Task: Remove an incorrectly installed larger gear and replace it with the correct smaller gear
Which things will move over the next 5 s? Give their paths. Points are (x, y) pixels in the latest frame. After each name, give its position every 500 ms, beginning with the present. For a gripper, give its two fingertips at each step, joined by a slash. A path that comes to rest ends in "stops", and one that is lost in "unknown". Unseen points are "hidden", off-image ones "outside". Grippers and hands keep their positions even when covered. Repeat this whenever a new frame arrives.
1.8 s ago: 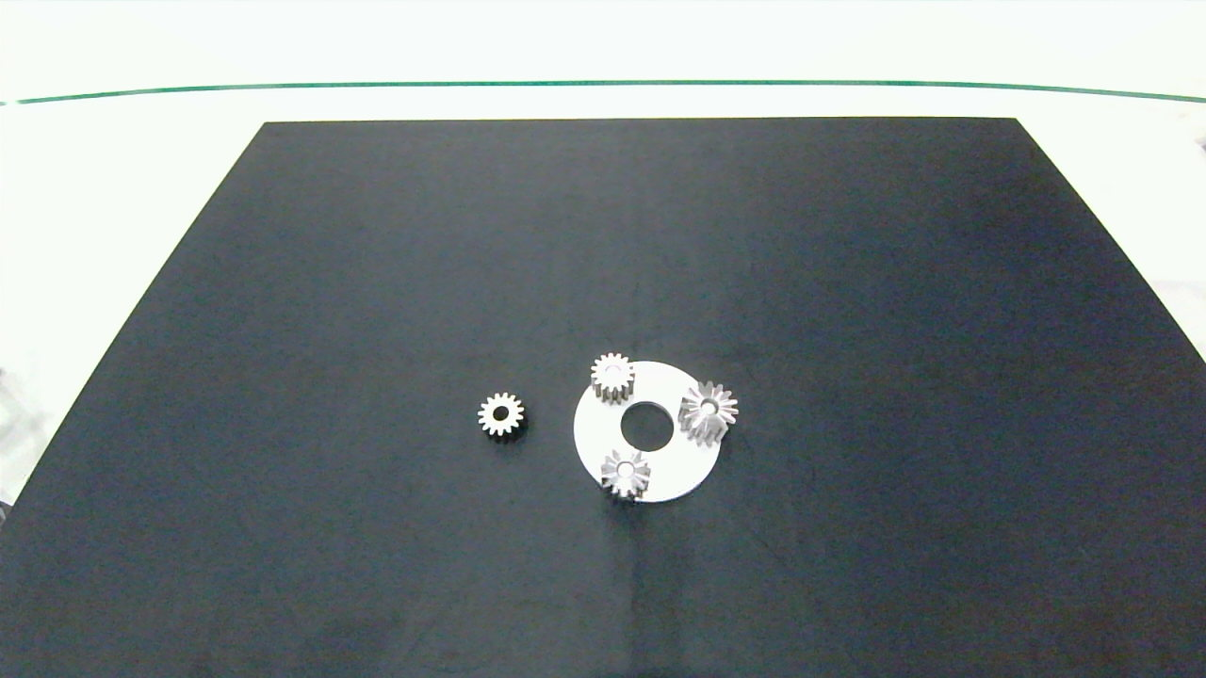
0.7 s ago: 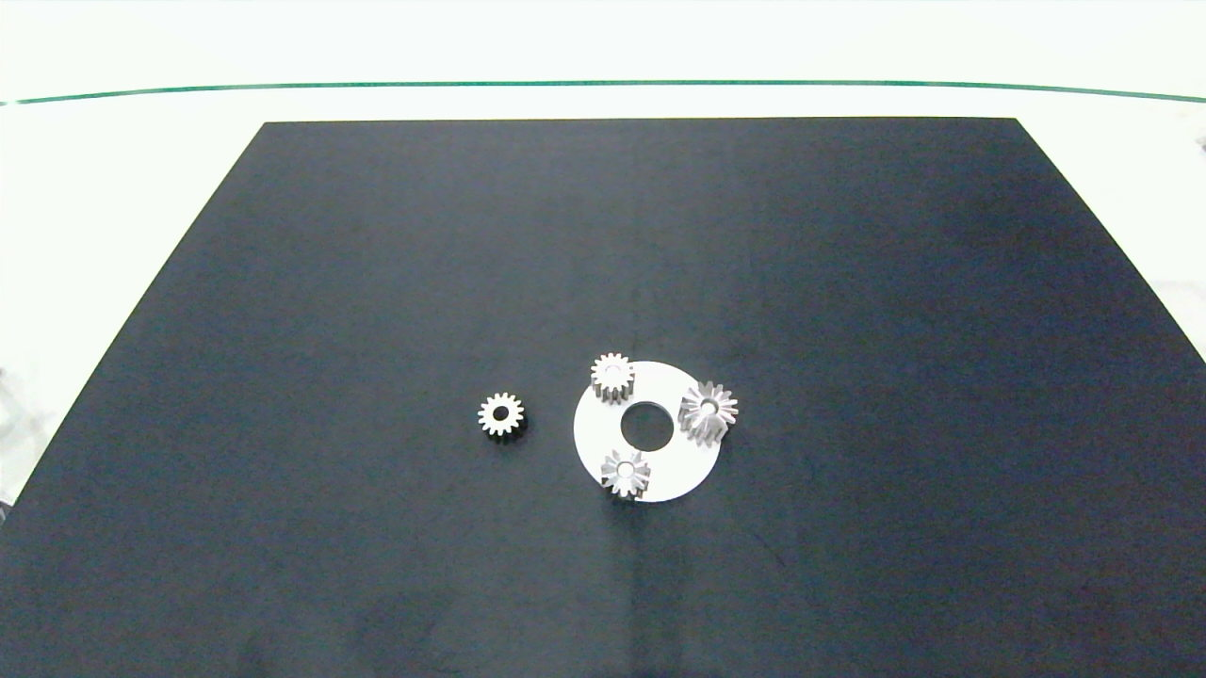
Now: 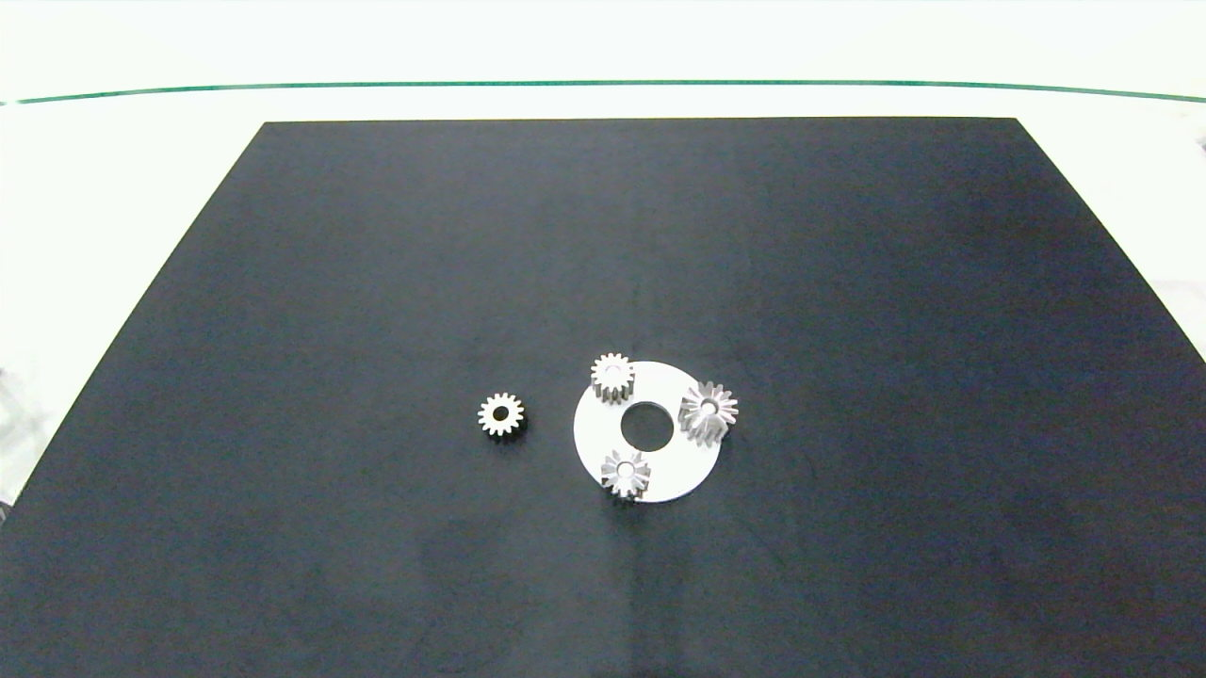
robot's left gripper: outside outside outside outside/(56, 635) outside/(76, 620) stops
robot's right gripper: outside outside (1157, 482)/outside (942, 445)/(1035, 392) (837, 452)/(918, 385) (766, 436)/(844, 370) (700, 442)/(775, 375) (678, 436)/(753, 373) (675, 428)/(740, 377) (681, 424)/(735, 383) (687, 419)/(730, 390)

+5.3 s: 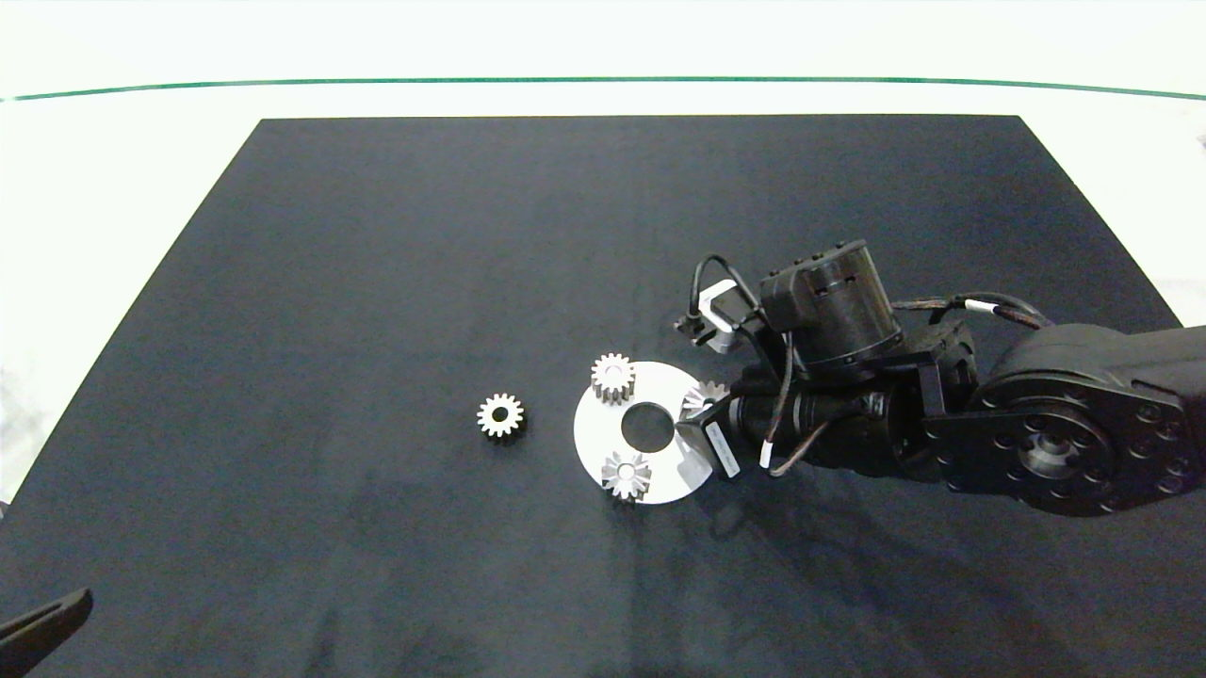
robot's right gripper: (689, 418)/(724, 394) (694, 415)/(717, 401) (699, 416)/(713, 405) (700, 412)/(715, 400) (706, 414)/(721, 402) (712, 417)/(727, 406) (709, 408)/(724, 396) (708, 396)/(723, 385) (709, 392)/(724, 381) (677, 419)/(757, 362) (680, 420)/(759, 363)

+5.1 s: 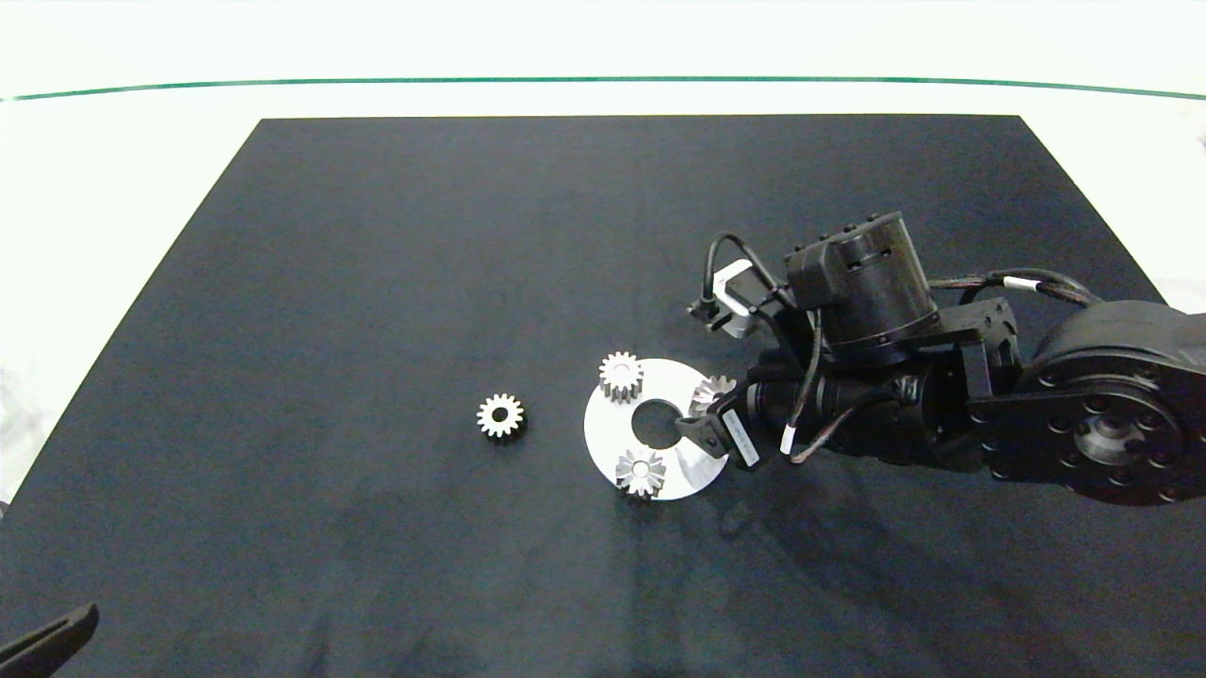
large silver gear: (714, 405) (714, 405) (714, 405) (714, 405) (714, 405) (714, 405) (714, 405) (715, 404) (718, 397) (721, 390) (742, 374)
robot's right gripper: (680, 421)/(759, 363) (679, 421)/(759, 367) (681, 423)/(753, 374) (687, 421)/(748, 381) (692, 417)/(740, 387) (692, 410)/(729, 388) (701, 405)/(725, 392) (702, 404)/(726, 391) (705, 400)/(728, 385) (707, 390)/(731, 375) (718, 377)/(742, 363)

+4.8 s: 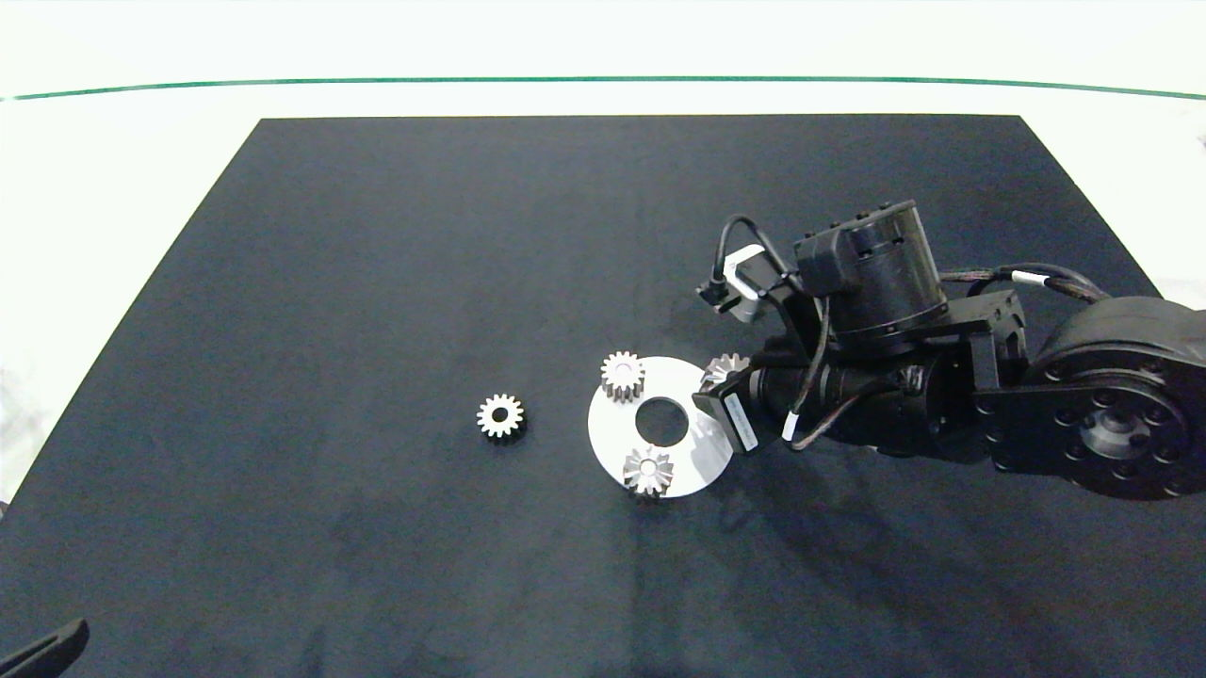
large silver gear: (726, 384) (773, 358) (889, 333) (906, 356) (902, 374) (901, 383) stops
robot's left gripper: outside/(70, 646) outside/(58, 649) outside/(52, 652) outside/(61, 662) outside/(57, 664) outside/(58, 666) outside (76, 545)/(190, 647) (247, 484)/(347, 565) (337, 450)/(426, 524) (368, 445)/(450, 520)
robot's right gripper: (710, 385)/(734, 370) (759, 358)/(784, 346) (867, 334)/(893, 326) (888, 355)/(913, 348) (886, 375)/(912, 368) (856, 392)/(945, 367) (896, 385)/(993, 359) (987, 376)/(1101, 349) (1067, 380)/(1192, 350) (1103, 379)/outside (1114, 381)/outside

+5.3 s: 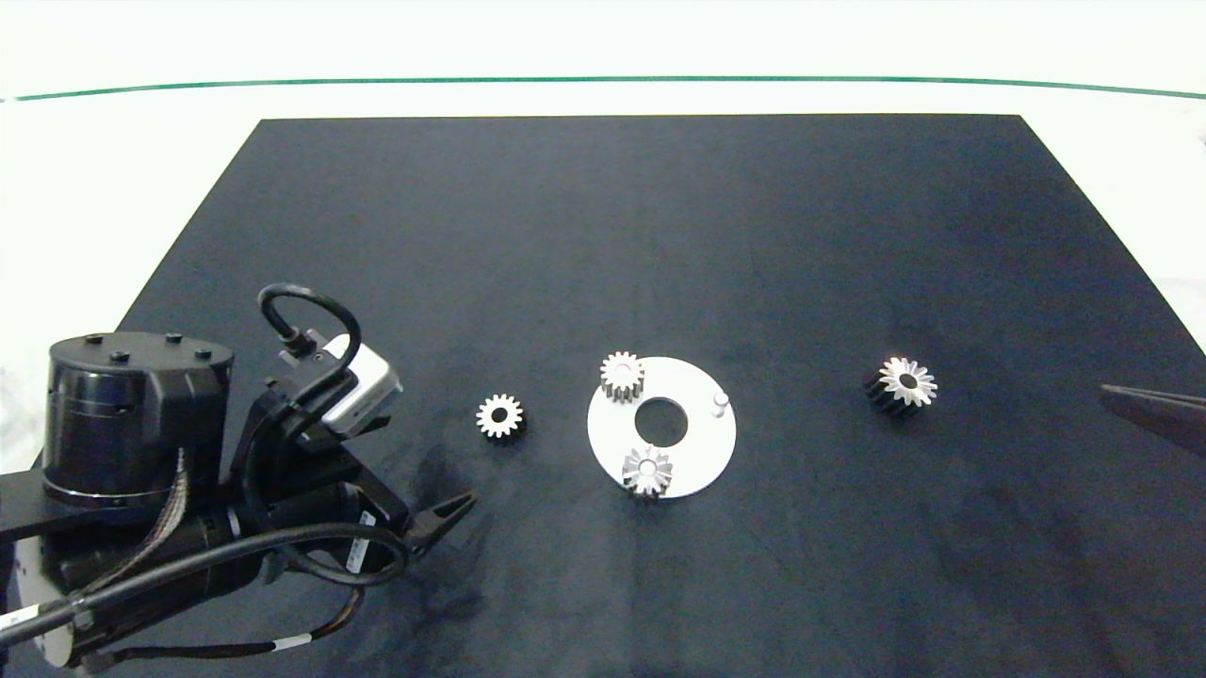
robot's left gripper: (390, 425)/(471, 500) (433, 391)/(511, 459) (455, 390)/(530, 456) (465, 387)/(539, 452) (472, 391)/(537, 448) (478, 397)/(532, 443) (485, 404)/(527, 440) (491, 410)/(522, 436) (497, 417)/(516, 433) (501, 423)/(511, 432) (496, 421)/(506, 430)
robot's right gripper: (1115, 386)/outside (1114, 402)/outside (1110, 409)/outside (1110, 410)/outside (1110, 417)/outside (1109, 419)/outside (1111, 416)/outside (1112, 416)/outside (1114, 416)/outside stops

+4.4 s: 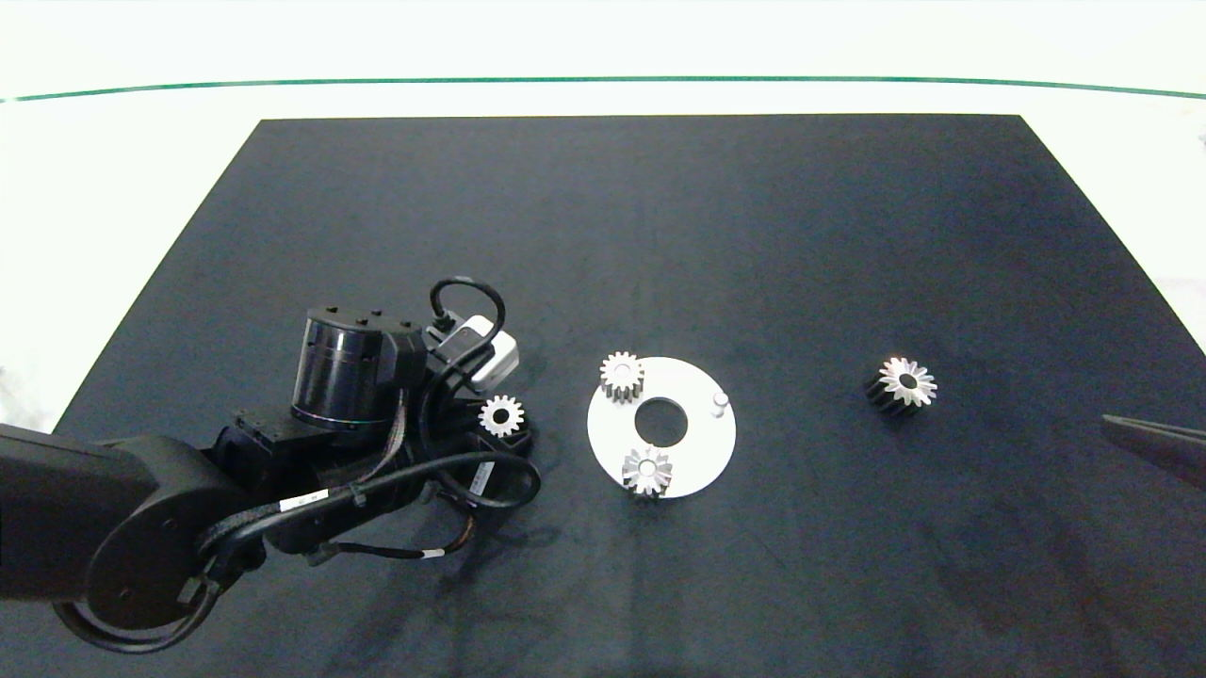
small silver gear: (503, 418) (500, 419) (497, 419) (522, 421) (601, 424) (680, 427) hidden hidden hidden hidden hidden
robot's left gripper: (501, 422)/(512, 431) (498, 422)/(509, 431) (486, 422)/(497, 432) (517, 416)/(529, 428) (587, 402)/(599, 415) (682, 412)/(695, 425) (735, 425)/(747, 439) (734, 398)/(745, 411) (723, 391)/(733, 403) stops
robot's right gripper: (1115, 417)/outside (1119, 419)/outside (1138, 416)/outside (1201, 412)/outside outside outside outside outside outside stops

